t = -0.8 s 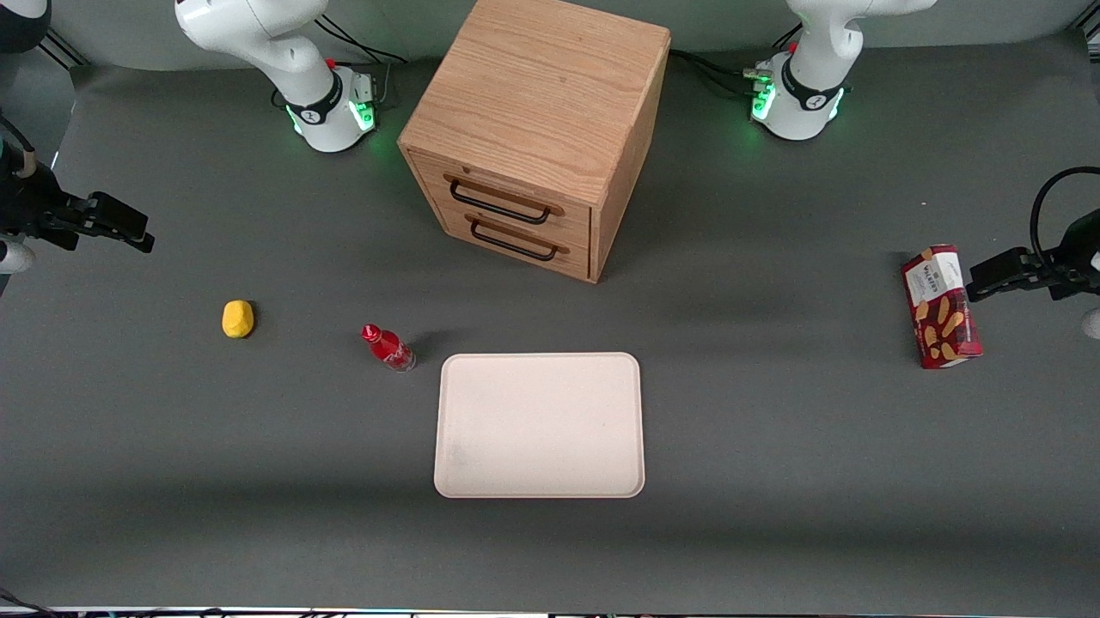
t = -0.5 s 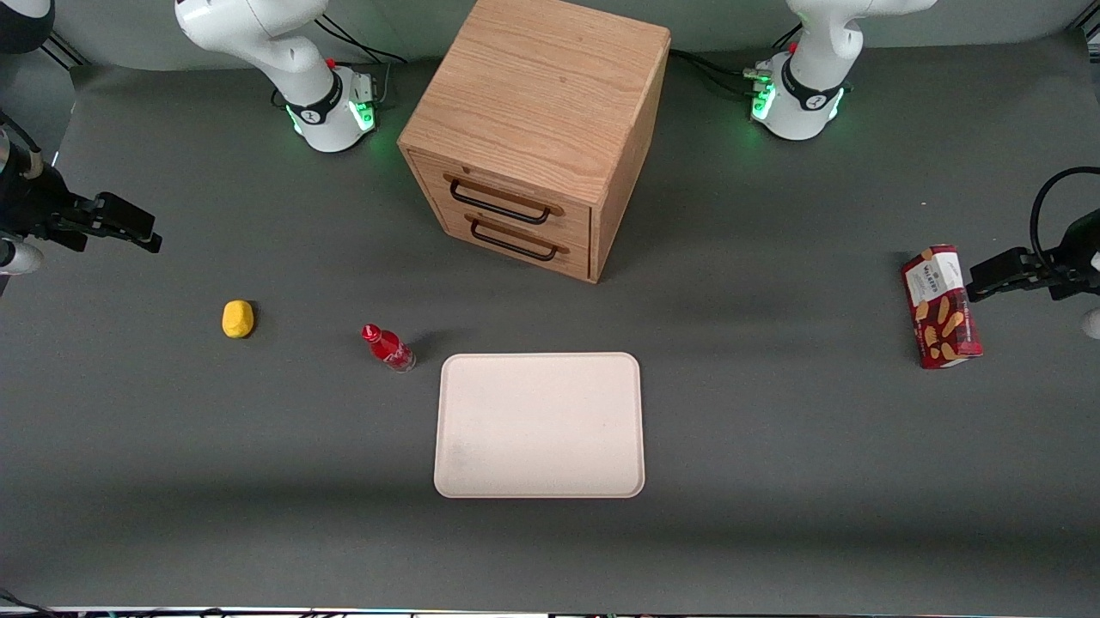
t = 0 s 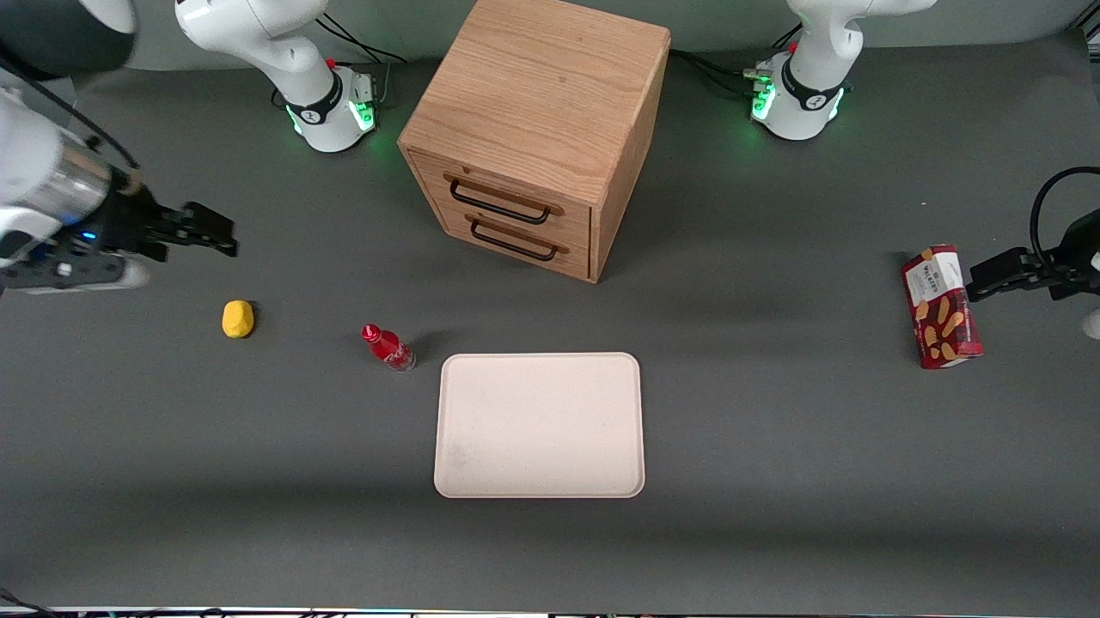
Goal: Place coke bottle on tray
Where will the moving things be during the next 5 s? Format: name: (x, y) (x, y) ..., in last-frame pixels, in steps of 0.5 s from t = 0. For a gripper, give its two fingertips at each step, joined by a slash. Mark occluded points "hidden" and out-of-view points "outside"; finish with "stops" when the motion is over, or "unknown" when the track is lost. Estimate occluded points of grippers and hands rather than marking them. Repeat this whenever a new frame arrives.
red coke bottle: (388, 348) (388, 348) (388, 348) (388, 348) (388, 348) (388, 348) (384, 355) (358, 349) (346, 364) (388, 430) (434, 468)
gripper: (170, 255)/(234, 250) (276, 325)/(335, 318) (337, 356)/(390, 350) (347, 349)/(396, 344) (351, 341)/(400, 336) (364, 342)/(392, 339) (368, 347)/(387, 346) (330, 339)/(352, 337) (307, 345)/(333, 342) (362, 422)/(386, 419) (413, 463)/(435, 459)

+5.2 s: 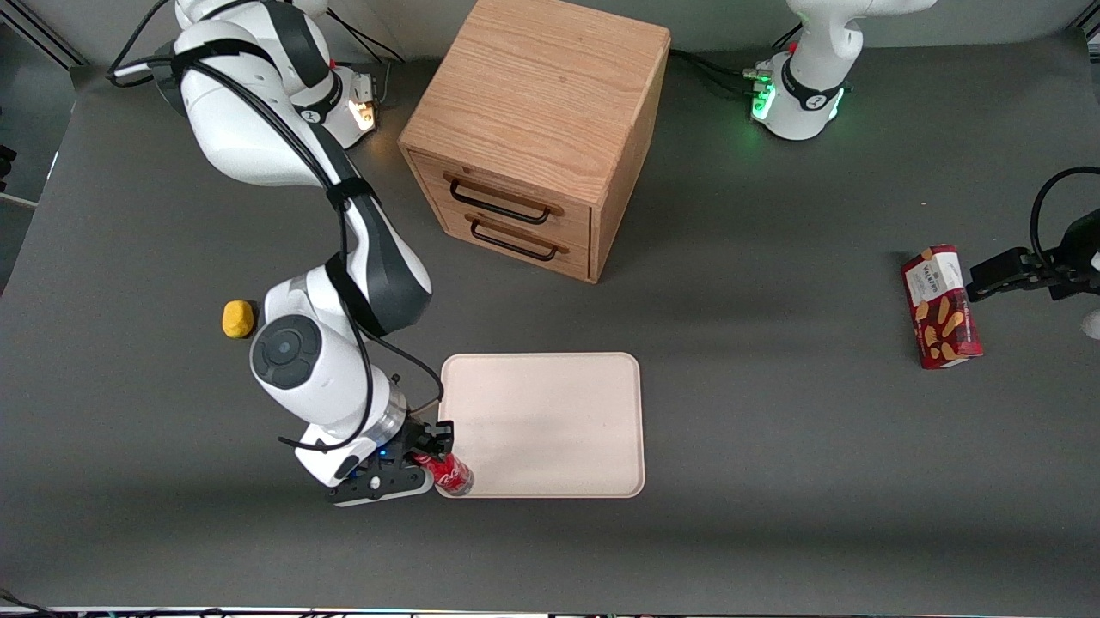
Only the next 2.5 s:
gripper: (420, 462)/(441, 458) (427, 457)/(447, 453) (426, 450)/(449, 447) (408, 453)/(460, 444) (314, 420)/(374, 417) (177, 261)/(235, 265)

